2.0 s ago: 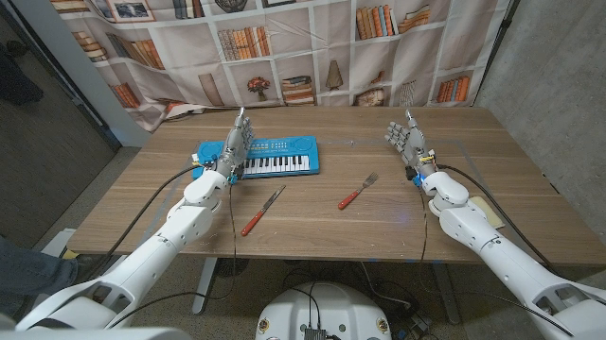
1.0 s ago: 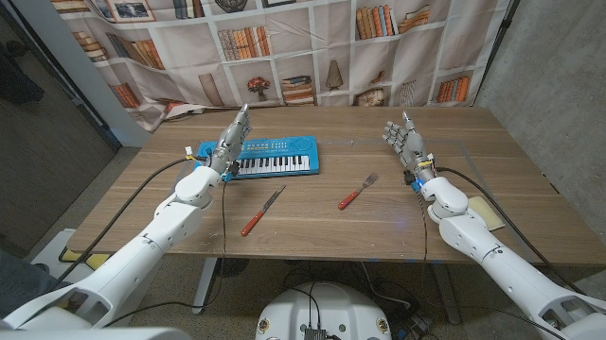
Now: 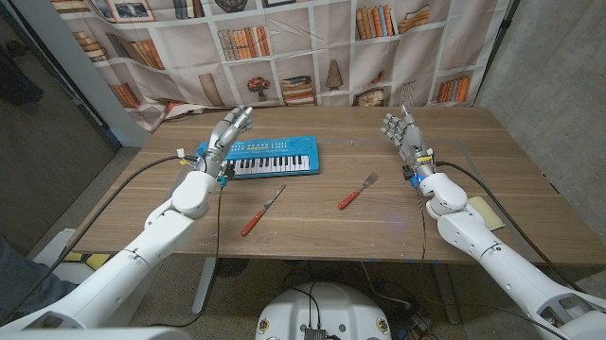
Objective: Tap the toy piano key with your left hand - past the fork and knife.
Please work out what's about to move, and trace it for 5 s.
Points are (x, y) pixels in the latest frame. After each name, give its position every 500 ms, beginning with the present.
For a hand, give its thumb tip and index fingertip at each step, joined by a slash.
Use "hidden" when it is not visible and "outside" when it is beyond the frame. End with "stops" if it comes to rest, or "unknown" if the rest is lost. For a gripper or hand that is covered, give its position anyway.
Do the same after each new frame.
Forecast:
left robot hand: (251, 108)/(242, 108) (250, 110)/(239, 108) (250, 110)/(238, 110) (249, 111)/(236, 110) (251, 120)/(238, 110) (254, 130)/(240, 110) (257, 141)/(242, 112) (257, 149)/(247, 118) (257, 157)/(251, 126) (258, 166)/(255, 136) (259, 175)/(259, 145)

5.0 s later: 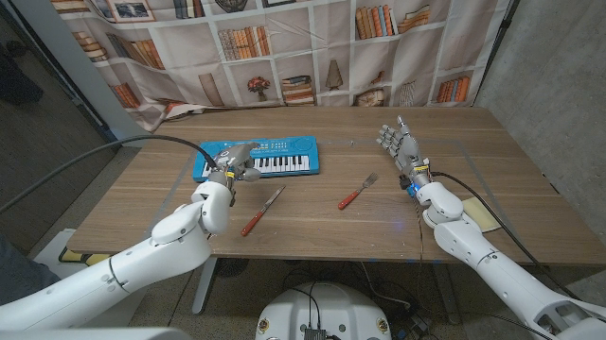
left robot hand: (259, 175)/(259, 145) (260, 178)/(259, 149) (260, 182)/(262, 157) (262, 185)/(265, 161) (264, 187)/(266, 165) (264, 188)/(267, 167) stops

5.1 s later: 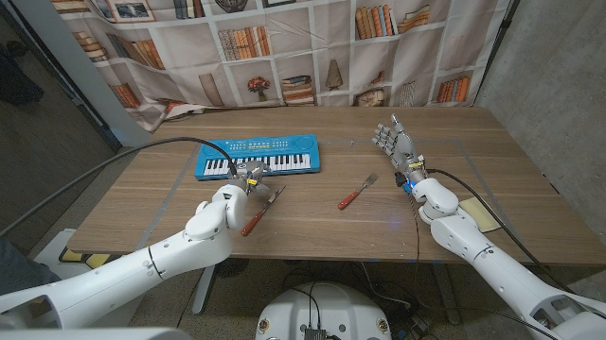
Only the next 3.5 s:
left robot hand: (268, 191)/(271, 170) (268, 191)/(271, 170) (268, 189)/(270, 168) (268, 183)/(269, 161) (266, 178)/(268, 156) (264, 173)/(266, 149) (263, 168)/(264, 142) (261, 163)/(262, 137)

